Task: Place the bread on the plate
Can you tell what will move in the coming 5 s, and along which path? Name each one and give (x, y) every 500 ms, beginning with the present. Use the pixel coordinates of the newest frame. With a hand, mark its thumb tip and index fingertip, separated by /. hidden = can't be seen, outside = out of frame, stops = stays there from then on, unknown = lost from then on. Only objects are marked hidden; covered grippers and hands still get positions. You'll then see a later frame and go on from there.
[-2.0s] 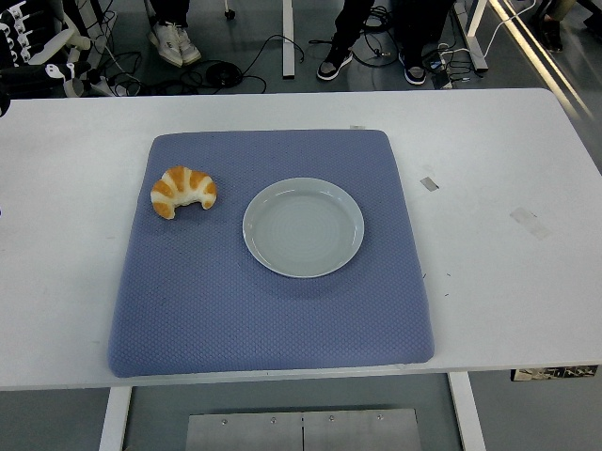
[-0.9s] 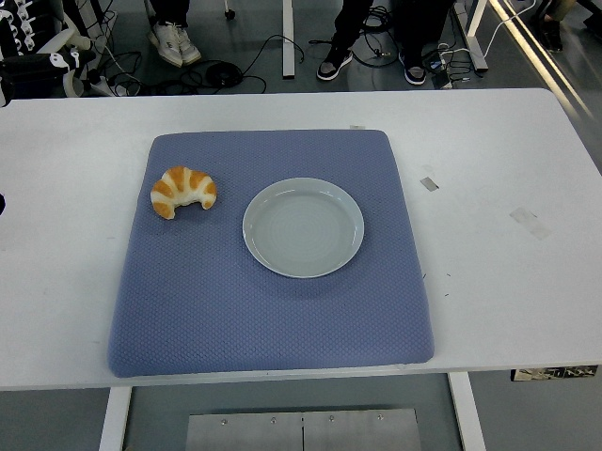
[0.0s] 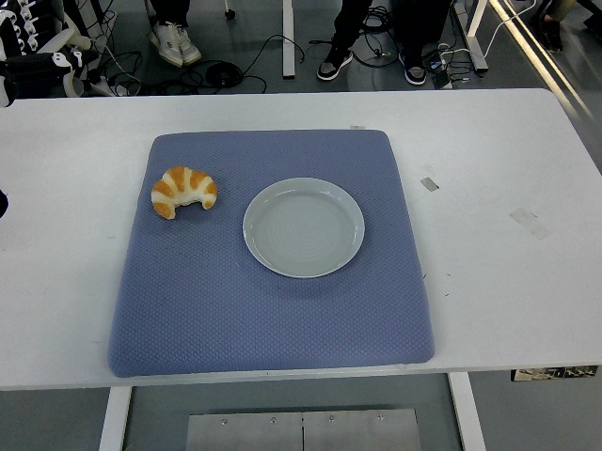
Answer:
five-fingered robot hand: (98, 55)/(54, 2) (100, 55)/(55, 2) (102, 55)/(58, 2) (132, 66)/(90, 8) (176, 91)/(149, 15) (198, 134)/(185, 53) (205, 151)/(198, 67) (199, 169)/(197, 85) (194, 189)/(196, 111) (193, 201)/(198, 131) (189, 204)/(196, 145)

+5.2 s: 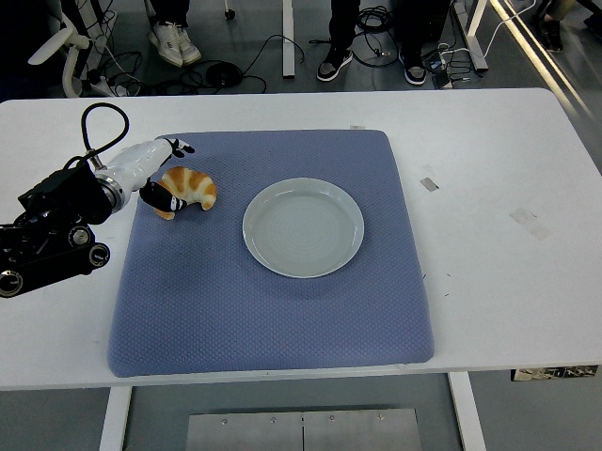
croissant: (184, 192) (188, 191) (193, 190) (196, 190) (196, 191) (196, 191) (196, 191) (196, 191) (196, 193) (196, 198) (199, 193)
five-fingered robot hand: (187, 204)/(195, 151) (192, 200)/(200, 170) (195, 177)/(204, 154) (198, 157)/(207, 138) (199, 166)/(206, 122) (196, 191)/(202, 119) (193, 202)/(201, 141) (195, 202)/(203, 158) (196, 200)/(205, 172) (197, 200)/(206, 177) (200, 195)/(208, 173)

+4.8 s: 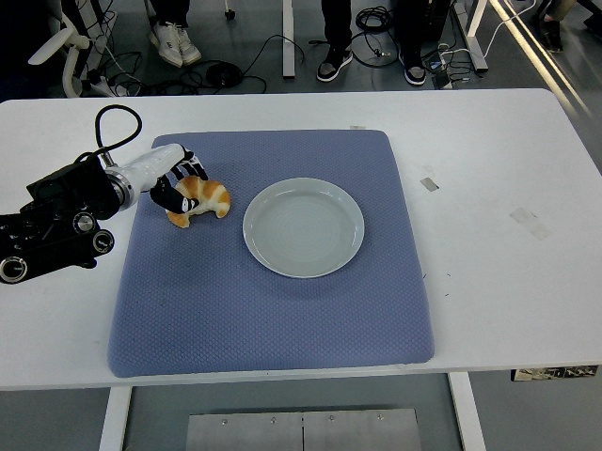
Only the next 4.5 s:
croissant: (198, 200) (202, 182) (237, 159) (298, 179) (301, 207) stops
five-fingered robot hand: (198, 202)/(208, 179) (203, 184)/(211, 161) (237, 161)/(245, 138) (299, 181)/(310, 158) (302, 209)/(313, 188) (300, 212)/(313, 185) (294, 214)/(311, 143) (278, 130)/(278, 71) (186, 41)/(161, 2) (124, 41)/(97, 1)

